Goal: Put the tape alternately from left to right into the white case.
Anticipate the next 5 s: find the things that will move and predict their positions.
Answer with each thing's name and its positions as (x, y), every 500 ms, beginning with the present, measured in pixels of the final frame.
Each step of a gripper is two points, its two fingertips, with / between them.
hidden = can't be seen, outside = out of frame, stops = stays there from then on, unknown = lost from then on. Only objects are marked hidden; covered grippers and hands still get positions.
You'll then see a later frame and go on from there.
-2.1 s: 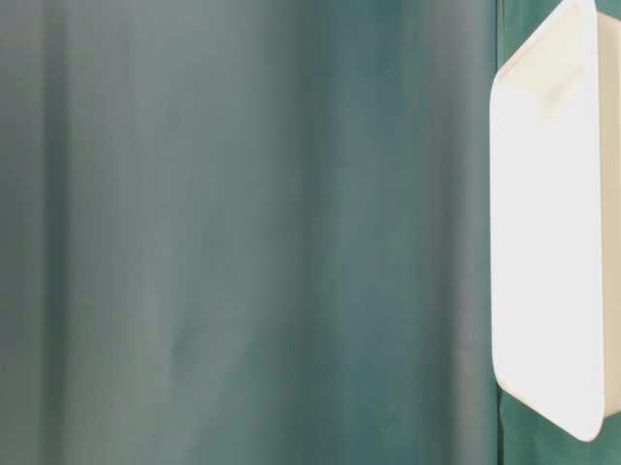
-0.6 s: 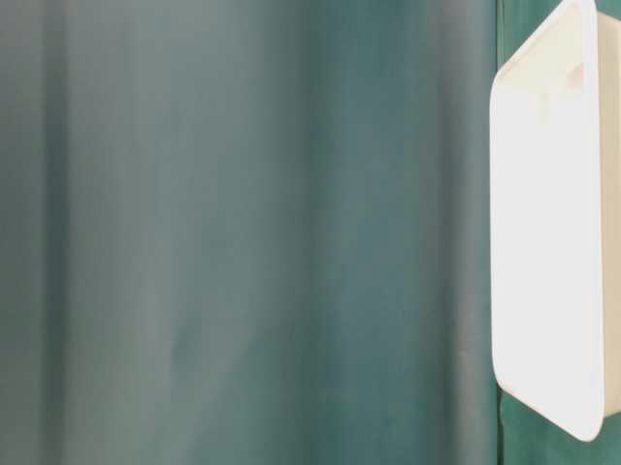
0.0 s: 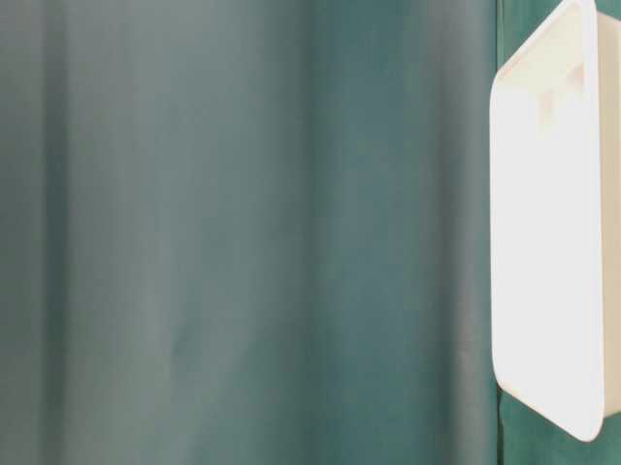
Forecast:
right gripper: outside (310, 36)/(335, 12) (391, 87)/(424, 50) (459, 130)/(502, 100) (486, 165)/(538, 138) (557, 218)/(610, 190) (619, 270)/(619, 243) (619, 295)/(619, 271) (619, 310)/(619, 286) (619, 309)/(619, 299) (619, 325)/(619, 315)
left gripper: outside outside (411, 447)/(421, 463) (455, 443)/(466, 463) stops

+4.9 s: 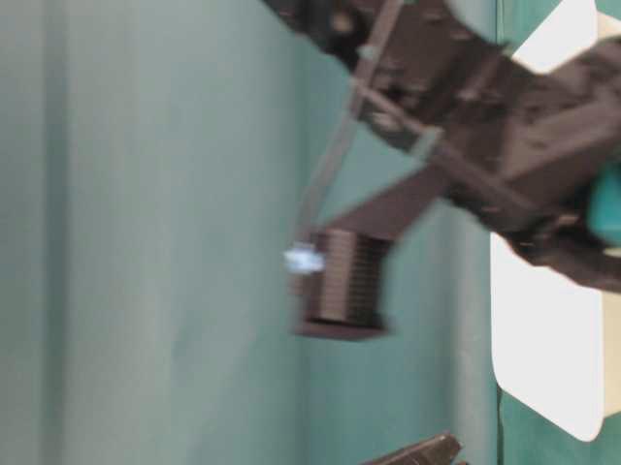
black tape roll: hidden hidden (619, 329) (566, 323) (513, 317) (483, 311) (484, 312) (492, 309) (528, 328) (549, 311) (549, 311)
right gripper: (619, 325)/(619, 315) (619, 325)/(619, 318) (613, 335)/(619, 329) (554, 328)/(563, 323) (495, 321)/(504, 317) (461, 315)/(471, 311) (463, 315)/(472, 312) (470, 312)/(480, 308) (472, 310)/(491, 314) (470, 309)/(490, 315) (472, 318)/(505, 325)
left gripper: (455, 441)/(467, 463) (458, 443)/(469, 463) (458, 443)/(469, 463) (459, 444)/(470, 463) (461, 445)/(471, 463) (463, 447)/(473, 463) (472, 453)/(482, 463) stops

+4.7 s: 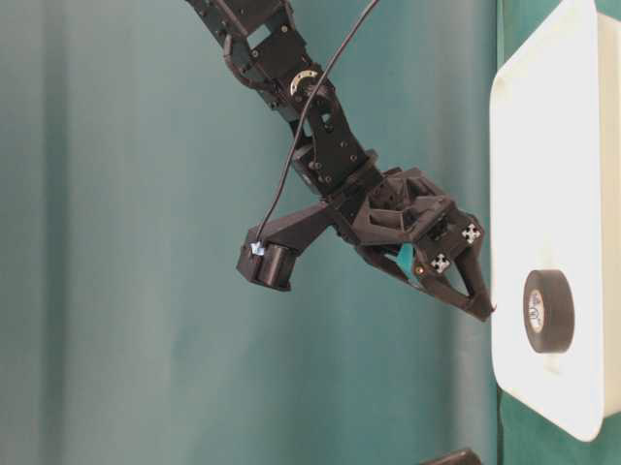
right gripper: (470, 309)/(490, 315) (473, 323)/(513, 330) (493, 334)/(551, 341) (531, 343)/(600, 340) (564, 343)/(619, 338) (574, 340)/(619, 335) (574, 340)/(619, 334) (574, 340)/(619, 334) (581, 334)/(619, 326) (590, 326)/(619, 315) (594, 323)/(619, 310)

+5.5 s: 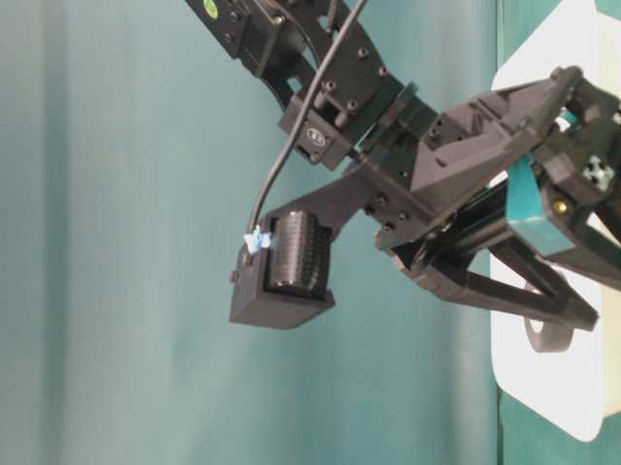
red tape roll: hidden hidden hidden (531, 463) (498, 447) (491, 399) (512, 333) (536, 310) (560, 301) stops
right gripper: (594, 323)/(619, 310) (594, 323)/(619, 310) (595, 323)/(619, 310) (600, 320)/(619, 306) (603, 318)/(619, 304) (606, 316)/(619, 301) (611, 314)/(619, 298) stops
left gripper: outside outside outside outside outside (470, 394)/(481, 400) (493, 327)/(502, 331) (501, 311)/(512, 312) (493, 325)/(511, 323) (475, 353)/(500, 353) (475, 392)/(508, 400)

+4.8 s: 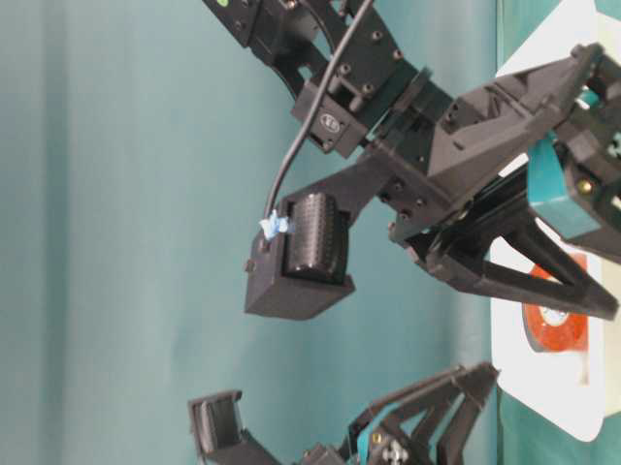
right gripper: (615, 313)/(619, 294) (615, 313)/(619, 294) (615, 313)/(619, 294) (615, 313)/(619, 294) (610, 301)/(619, 269) (619, 266)/(619, 204) (619, 140)/(619, 55) (619, 41)/(619, 2) (619, 2)/(619, 0) (619, 0)/(619, 0) (619, 6)/(619, 1)
left gripper: (464, 370)/(494, 371) (490, 424)/(528, 441) (493, 431)/(534, 450) (499, 463)/(539, 462) (503, 463)/(542, 463) (505, 463)/(543, 463) (528, 459)/(565, 463) (532, 449)/(570, 463) stops

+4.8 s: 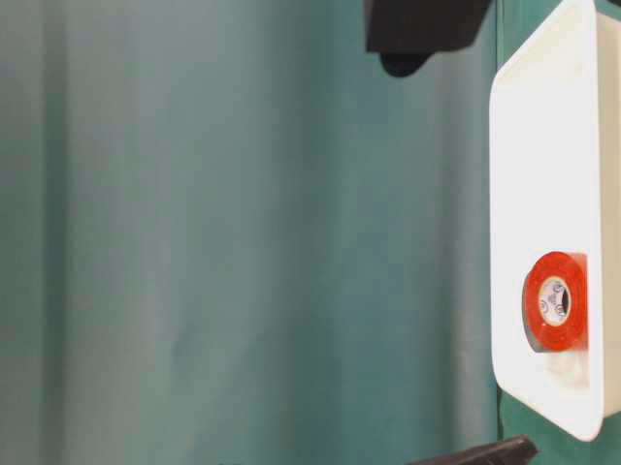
yellow tape roll: hidden hidden hidden hidden (576, 90) (538, 89) (532, 90) (535, 92) (580, 110) stops
right gripper: (619, 0)/(619, 0) (619, 14)/(619, 3) (619, 31)/(619, 14) (619, 76)/(619, 64) (553, 105)/(565, 98) (512, 102)/(526, 98) (507, 101)/(521, 98) (509, 102)/(524, 99) (491, 101)/(535, 100) (501, 93)/(542, 92) (502, 95)/(545, 91)

